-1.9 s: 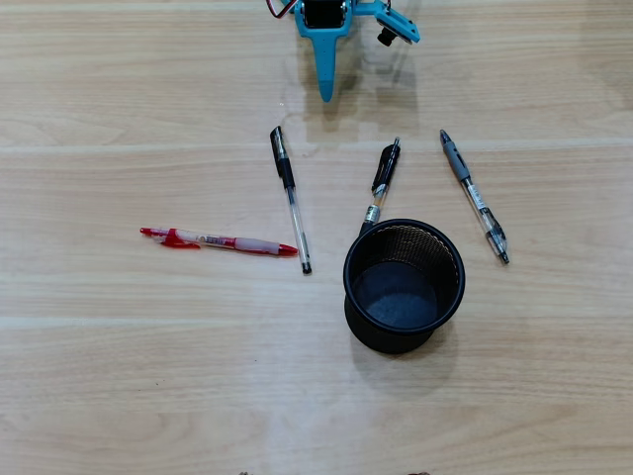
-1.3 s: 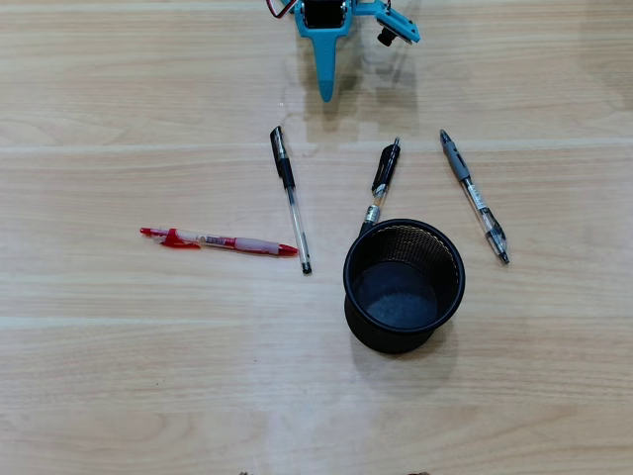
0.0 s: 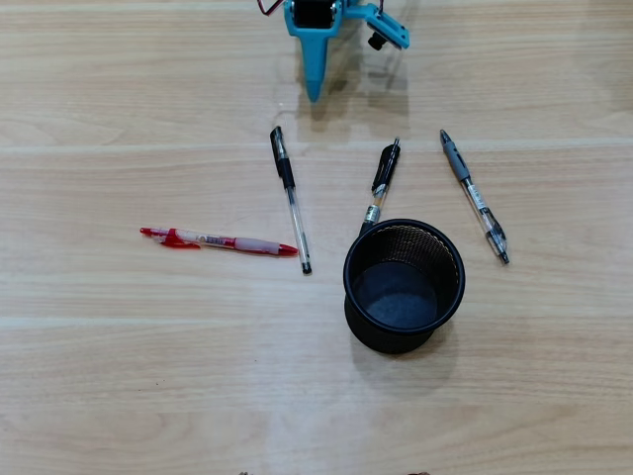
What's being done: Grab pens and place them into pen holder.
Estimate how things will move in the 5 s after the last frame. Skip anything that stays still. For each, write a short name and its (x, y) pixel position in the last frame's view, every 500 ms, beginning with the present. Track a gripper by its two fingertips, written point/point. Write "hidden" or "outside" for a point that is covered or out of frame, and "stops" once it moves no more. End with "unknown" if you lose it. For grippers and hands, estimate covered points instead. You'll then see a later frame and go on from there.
red pen: (219, 241) (219, 241) (219, 241) (219, 241) (220, 239) (226, 217) (159, 149) (375, 207) (418, 268) (412, 285) (407, 301)
gripper: (316, 89)/(313, 99) (296, 88)/(290, 98) (272, 124)/(265, 138) (212, 216)/(203, 237) (232, 223)/(224, 244) (231, 218)/(229, 223) (164, 160)/(158, 162) (373, 219)/(365, 220) (421, 279)/(414, 281) (421, 281)/(404, 285) (287, 154)/(274, 161)

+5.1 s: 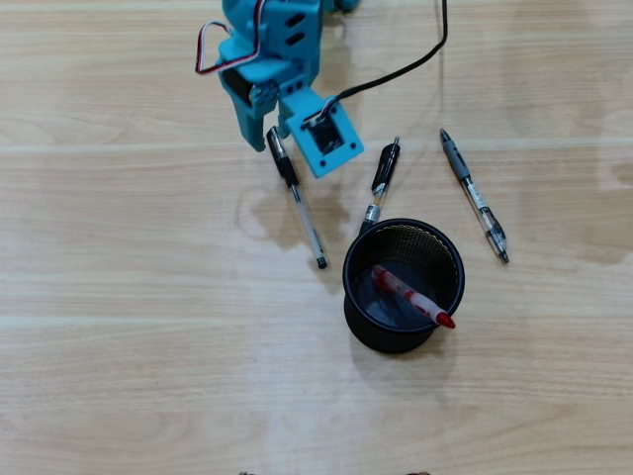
red pen: (412, 298) (404, 301) (408, 299) (412, 303) (417, 311) stops
clear pen with black cap: (297, 197) (294, 200) (282, 214) (279, 211) (266, 194) (297, 208) (364, 242) (435, 277) (436, 295) (436, 309) (436, 309)
black mesh pen holder: (403, 285) (403, 285) (403, 286) (407, 289) (411, 296) stops
gripper: (283, 144)/(271, 152) (311, 159)/(294, 172) (312, 177)/(290, 195) (310, 214)/(295, 236) (290, 209)/(287, 212) (273, 206)/(268, 209) (424, 261)/(416, 262) (444, 288)/(437, 290) (443, 287)/(430, 291) (346, 157)/(341, 159) (379, 132)/(375, 134)

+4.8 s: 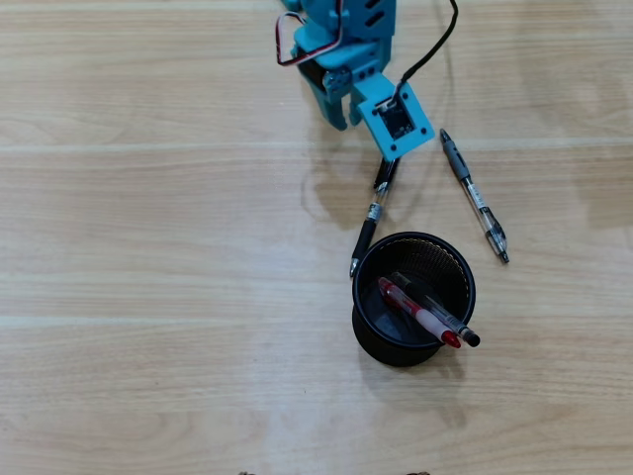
red pen: (419, 313) (419, 313) (419, 313) (424, 317) (428, 323) (431, 327) (433, 331) (431, 331) stops
clear pen with black cap: (436, 309) (436, 309) (436, 309) (439, 313) (443, 319) (447, 325) (450, 331) (448, 332) stops
black retractable pen: (377, 207) (377, 207) (377, 207) hidden hidden hidden (474, 298) (468, 309) (462, 320) (458, 329) (458, 329)
black mesh pen holder: (412, 299) (412, 299) (412, 299) (418, 303) (425, 308) (429, 311) (433, 314) stops
gripper: (353, 130)/(349, 132) (393, 144)/(368, 153) (409, 181)/(374, 195) (400, 188)/(366, 200) (365, 178)/(358, 180) (395, 216)/(387, 218) (465, 299)/(456, 301) (482, 325)/(472, 327) (492, 317)/(475, 322) (469, 127)/(459, 137) (476, 150)/(453, 172)

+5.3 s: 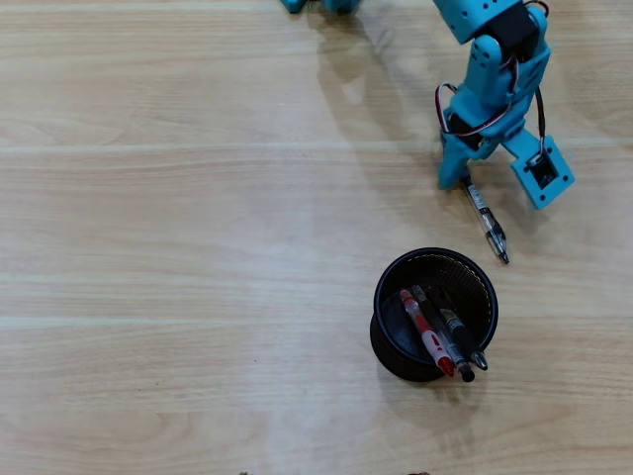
gray grip pen: (475, 196) (502, 195) (530, 194) (482, 253) (437, 303) (411, 315) (399, 310) stops
gripper: (485, 164)/(462, 187) (477, 177)/(468, 184) (510, 182)/(505, 185) (469, 270)/(460, 272) (434, 298)/(426, 300) (440, 297)/(398, 307) (533, 172)/(525, 177) (400, 123)/(401, 124) (325, 91)/(321, 98) stops

